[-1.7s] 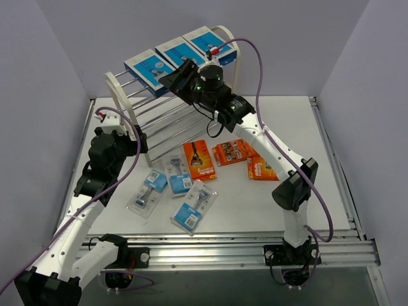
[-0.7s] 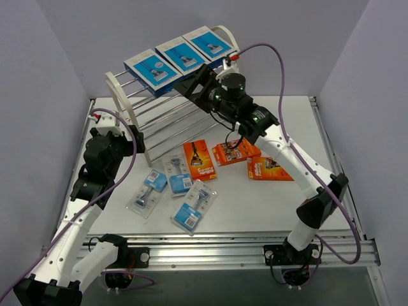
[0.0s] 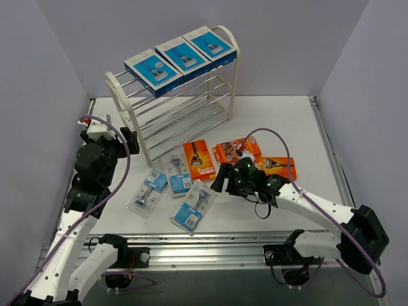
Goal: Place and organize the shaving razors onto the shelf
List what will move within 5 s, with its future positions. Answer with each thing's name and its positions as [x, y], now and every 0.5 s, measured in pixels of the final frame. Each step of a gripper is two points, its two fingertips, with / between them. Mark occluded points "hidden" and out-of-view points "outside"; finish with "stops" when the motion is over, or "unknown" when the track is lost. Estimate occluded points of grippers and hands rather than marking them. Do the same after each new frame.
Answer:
clear and blue razor blister pack: [194, 207] [194, 207] [194, 207] [194, 207] [194, 207] [194, 207] [194, 207] [194, 207] [194, 207] [196, 206] [193, 192]
robot's right gripper: [212, 186]/[227, 189] [240, 175]/[242, 175] [212, 177]/[223, 176] [193, 193]/[202, 190] [189, 200]/[197, 194] [196, 199]/[201, 184] [203, 205]/[201, 191] [202, 209]/[198, 197] [196, 206]/[194, 197] [195, 206]/[195, 205] [193, 191]/[193, 189]

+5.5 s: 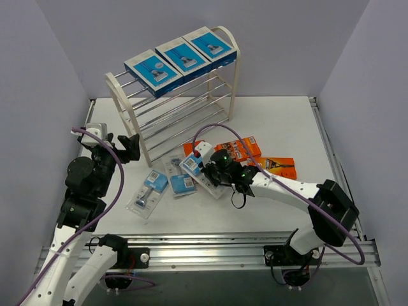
clear and blue razor blister pack: [205, 175] [205, 171] [206, 168] [207, 168] [207, 168] [207, 168] [207, 168] [207, 168] [207, 168] [204, 165] [204, 159]
robot's right gripper: [205, 173]/[206, 172] [204, 165]/[206, 163] [203, 152]/[224, 142] [209, 171]/[221, 165] [213, 178]/[222, 179] [217, 182]/[224, 186] [214, 181]/[220, 186] [214, 181]/[217, 185] [214, 182]/[216, 184] [214, 181]/[215, 181] [215, 169]/[215, 169]

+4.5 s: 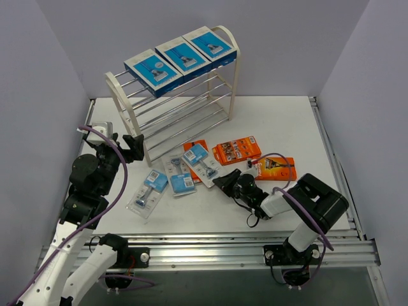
clear and blue razor blister pack: [204, 165] [204, 159] [215, 149] [226, 139] [234, 139] [242, 148] [241, 154] [238, 152] [235, 139] [230, 112] [213, 93]
robot's right gripper: [214, 180]/[215, 180] [215, 168]/[215, 168] [221, 152]/[221, 152] [233, 135]/[233, 135] [239, 132]/[239, 132] [250, 144]/[250, 144] [254, 157]/[255, 158] [252, 157]/[252, 157] [248, 133]/[248, 133] [244, 100]/[244, 100] [223, 81]/[223, 81]

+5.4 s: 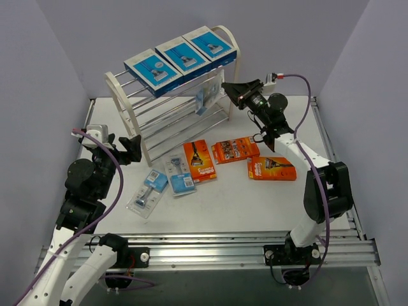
clear and blue razor blister pack: [210, 93] [203, 102] [205, 108] [199, 105] [204, 105] [205, 104] [195, 105] [188, 107] [184, 107] [180, 107] [184, 102]
robot's left gripper: [115, 134]/[140, 135] [116, 134]/[141, 135] [117, 134]/[142, 136] [120, 134]/[145, 136] [123, 135]/[148, 137] stops
robot's right gripper: [222, 84]/[222, 84] [225, 95]/[225, 95] [228, 107]/[228, 107] [222, 104]/[222, 104] [229, 107]/[229, 107] [229, 112]/[229, 112] [221, 111]/[221, 111] [209, 115]/[209, 117] [200, 114]/[201, 117] [196, 110]/[196, 110] [200, 107]/[200, 107]

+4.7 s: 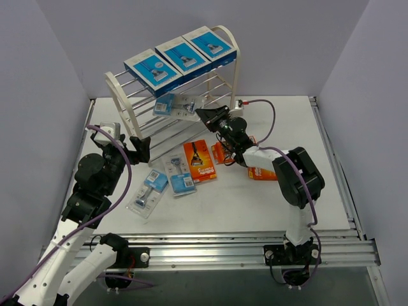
clear and blue razor blister pack: [178, 107] [189, 98] [202, 90] [212, 84] stops
robot's left gripper: [125, 135]/[149, 137] [125, 135]/[149, 137] [126, 135]/[150, 137] [130, 136]/[154, 139] [134, 136]/[158, 140] [135, 136]/[159, 140] [134, 136]/[158, 141] stops
robot's right gripper: [197, 109]/[197, 109] [205, 102]/[205, 102] [216, 96]/[216, 96] [222, 93]/[222, 93] [221, 90]/[221, 90] [218, 93]/[219, 94] [213, 94]/[216, 101] [222, 78]/[228, 90] [221, 88]/[226, 96] [222, 97]/[226, 103] [234, 92]/[234, 92]

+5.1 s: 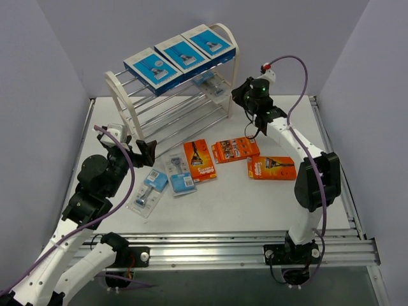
robot's left gripper: [131, 137]/[156, 141] [131, 137]/[156, 141] [132, 137]/[156, 141] [132, 137]/[156, 141] [131, 137]/[156, 141] [130, 136]/[154, 140] [122, 135]/[148, 138] [116, 137]/[142, 138] [112, 138]/[138, 138] [112, 140]/[139, 140] [115, 139]/[141, 140]
robot's right gripper: [232, 91]/[232, 91] [230, 104]/[230, 104] [227, 106]/[227, 106] [223, 101]/[223, 101] [220, 101]/[220, 101] [228, 115]/[228, 115] [236, 138]/[239, 139] [198, 189]/[202, 188] [177, 190]/[183, 188] [173, 173]/[180, 171] [174, 169]/[180, 168]

